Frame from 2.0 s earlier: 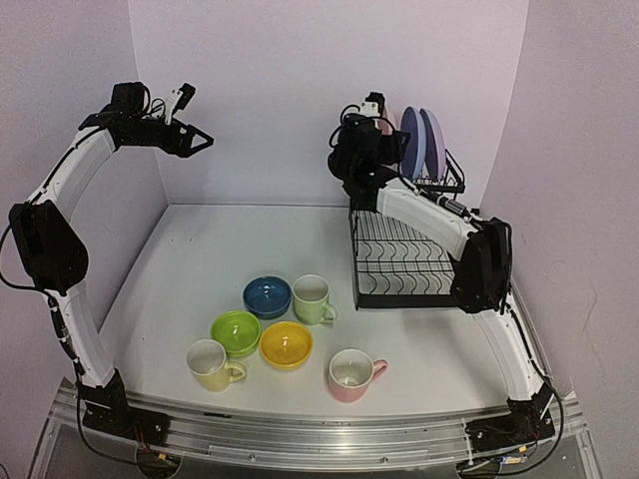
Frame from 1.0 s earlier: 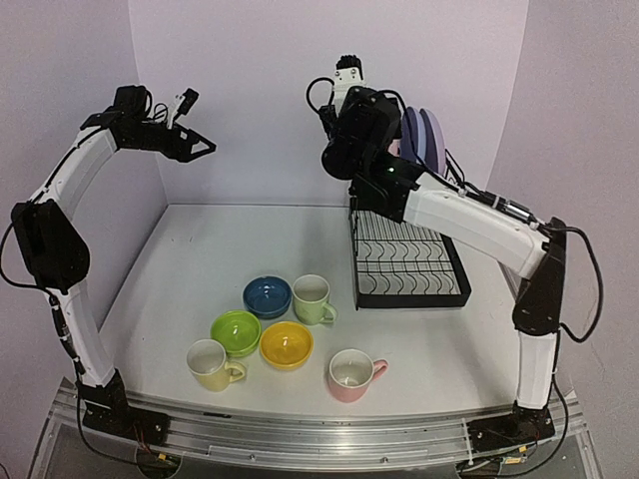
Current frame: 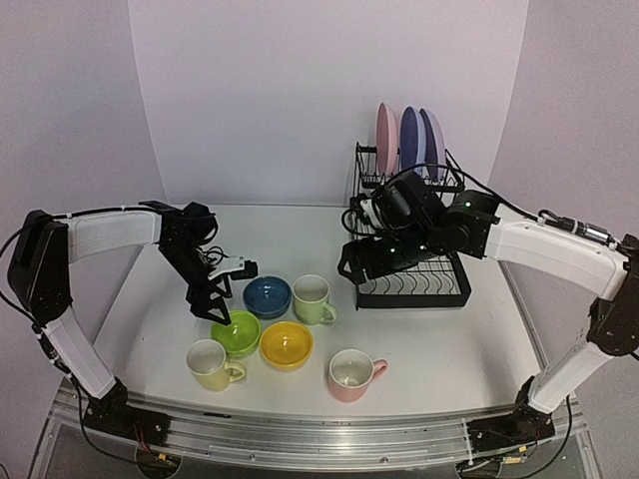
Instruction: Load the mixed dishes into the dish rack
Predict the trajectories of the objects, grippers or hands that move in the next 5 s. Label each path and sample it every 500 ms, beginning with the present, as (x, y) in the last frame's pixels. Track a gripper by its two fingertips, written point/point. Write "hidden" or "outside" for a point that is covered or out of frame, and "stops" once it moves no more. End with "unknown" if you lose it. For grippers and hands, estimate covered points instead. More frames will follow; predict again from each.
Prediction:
lime green bowl: (236, 333) (236, 333) (231, 330) (227, 322) (232, 251) (250, 240) (261, 235) (263, 238) (282, 243) (384, 243) (451, 248)
robot's left gripper: (230, 295)/(229, 321) (222, 306)/(228, 328) (225, 308)/(230, 320) (221, 309)/(221, 310) (230, 236)/(231, 237) (254, 217)/(254, 218) (259, 217)/(260, 218) (261, 220)/(262, 221) (264, 209)/(270, 227) (258, 193)/(267, 214) (251, 193)/(263, 216)
robot's right gripper: (341, 269)/(376, 260) (343, 264)/(376, 269) (347, 271)/(379, 276) (335, 271)/(365, 279) (282, 243)/(319, 258) (256, 228)/(286, 247) (256, 233)/(278, 248) (260, 236)/(280, 249) (277, 242)/(298, 255) (373, 241)/(402, 243) (434, 251)/(458, 242)

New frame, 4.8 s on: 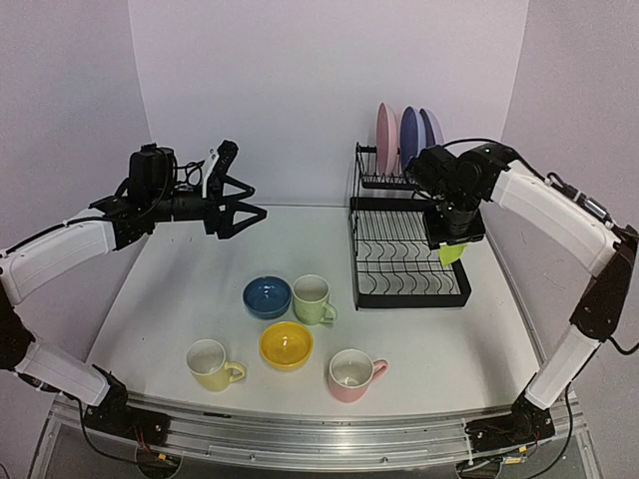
lime green bowl: (452, 243) (449, 257) (449, 273) stops
robot's left gripper: (253, 192)/(265, 213) (249, 204)/(262, 226) (250, 209)/(262, 231) (250, 209)/(262, 231) (250, 209)/(262, 231) (250, 209)/(262, 231) (250, 209)/(262, 231) (250, 209)/(262, 232) (251, 209)/(263, 232) (251, 218)/(262, 243) (239, 267)/(250, 286)
robot's right gripper: (434, 243)/(460, 238) (437, 258)/(460, 250) (437, 274)/(458, 267) (436, 278)/(458, 271) (433, 276)/(454, 271) (434, 276)/(455, 271) (436, 275)/(457, 271) (435, 275)/(460, 271) (433, 273)/(466, 268) (428, 263)/(464, 259) (425, 230)/(461, 235)

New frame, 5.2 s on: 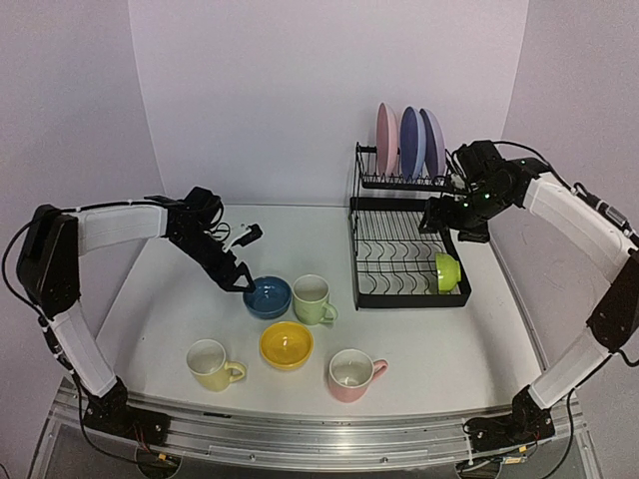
blue bowl: (268, 297) (268, 297) (261, 292) (264, 216) (295, 203) (297, 202) (296, 206) (302, 211) (324, 226) (412, 247) (438, 261)
robot's left gripper: (237, 274)/(253, 289) (242, 290)/(257, 297) (248, 290)/(250, 291) (256, 197)/(258, 198) (285, 191)/(287, 192) (291, 191)/(293, 192) (291, 196)/(293, 197) (295, 198)/(297, 199) (290, 192)/(303, 199) (284, 188)/(301, 199) (280, 189)/(297, 201)
robot's right gripper: (421, 230)/(457, 237) (420, 231)/(456, 242) (417, 230)/(452, 243) (361, 204)/(396, 220) (317, 186)/(347, 206) (300, 184)/(316, 201) (301, 189)/(311, 200) (307, 190)/(318, 201) (317, 208)/(332, 217) (401, 230)/(419, 229) (422, 250)/(439, 247)

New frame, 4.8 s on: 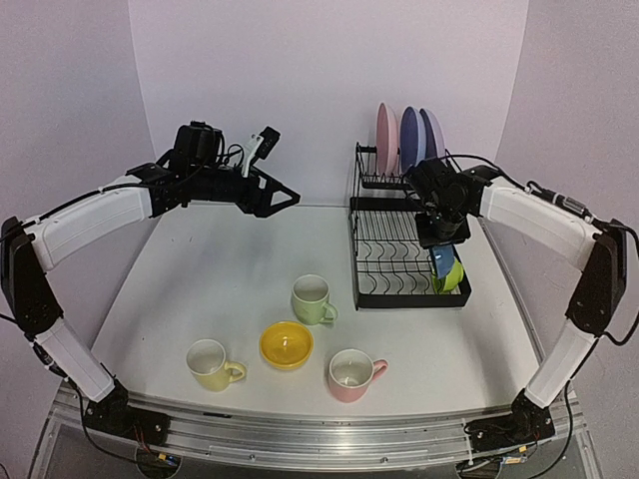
blue bowl: (441, 256) (430, 269) (425, 273) stops
yellow bowl: (286, 345) (286, 345) (286, 345) (286, 345) (286, 345) (286, 345) (286, 345) (286, 345) (284, 343) (276, 333) (269, 323)
robot's left gripper: (280, 187)/(297, 199) (279, 192)/(296, 203) (277, 190)/(295, 202) (276, 190)/(293, 202) (274, 191)/(292, 202) (273, 190)/(291, 201) (274, 191)/(291, 202) (271, 257)/(282, 281) (263, 314)/(277, 337) (265, 337)/(271, 344) (262, 330)/(264, 331)
robot's right gripper: (427, 240)/(445, 237) (416, 257)/(432, 254) (412, 263)/(428, 260) (411, 261)/(427, 259) (410, 261)/(426, 260) (409, 271)/(432, 269) (407, 265)/(439, 261) (411, 241)/(448, 240) (413, 226)/(450, 232) (418, 216)/(455, 226) (419, 210)/(455, 223)

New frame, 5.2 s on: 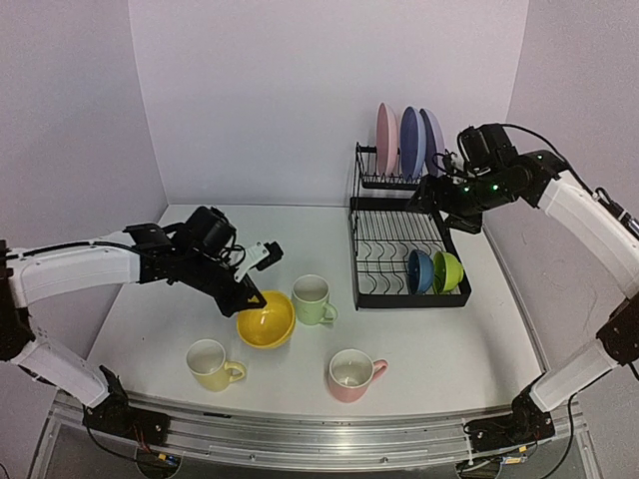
yellow bowl: (266, 319) (297, 217) (305, 212) (343, 224) (381, 236) (406, 256) (398, 265) (401, 272) (394, 272) stops
robot's left gripper: (262, 303)/(263, 305) (286, 198)/(288, 200) (295, 196)/(296, 197) (295, 199)/(297, 200) (277, 184)/(304, 201) (268, 181)/(296, 200) (265, 184)/(293, 204) stops
robot's right gripper: (407, 208)/(442, 223) (312, 183)/(338, 207) (296, 198)/(318, 216) (298, 205)/(316, 218) (353, 228)/(379, 234) (394, 251)/(418, 247) (384, 262)/(407, 257) (388, 270)/(410, 264) (382, 273)/(404, 268) stops

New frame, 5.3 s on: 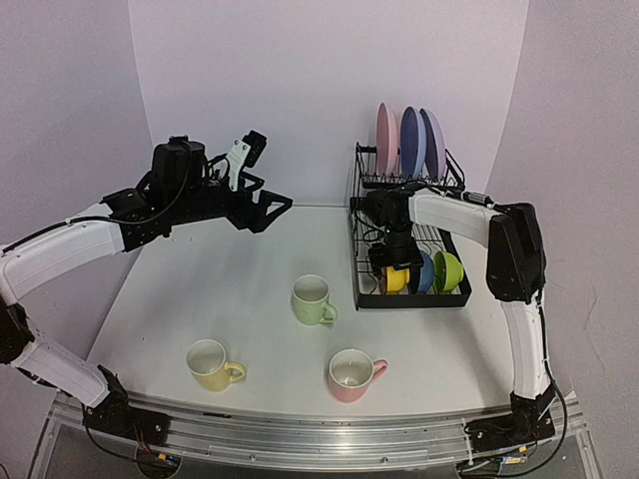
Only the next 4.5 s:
pale green mug: (313, 300) (313, 300) (313, 300) (313, 300) (305, 292) (298, 284) (299, 224) (303, 147) (305, 117) (305, 112)
robot's left gripper: (262, 184)/(289, 203) (264, 185)/(291, 205) (272, 234)/(296, 251) (293, 270)/(309, 285) (299, 279)/(305, 288) (298, 278)/(299, 279) (284, 158)/(286, 160) (280, 110)/(282, 112) (281, 99)/(282, 100) (278, 94)/(280, 95)
robot's right gripper: (381, 277)/(408, 272) (378, 264)/(413, 259) (377, 246)/(414, 242) (386, 229)/(425, 232) (384, 234)/(423, 237) (380, 231)/(418, 239) (361, 178)/(386, 207) (329, 117)/(336, 150) (324, 121)/(325, 139) (323, 122)/(323, 125)

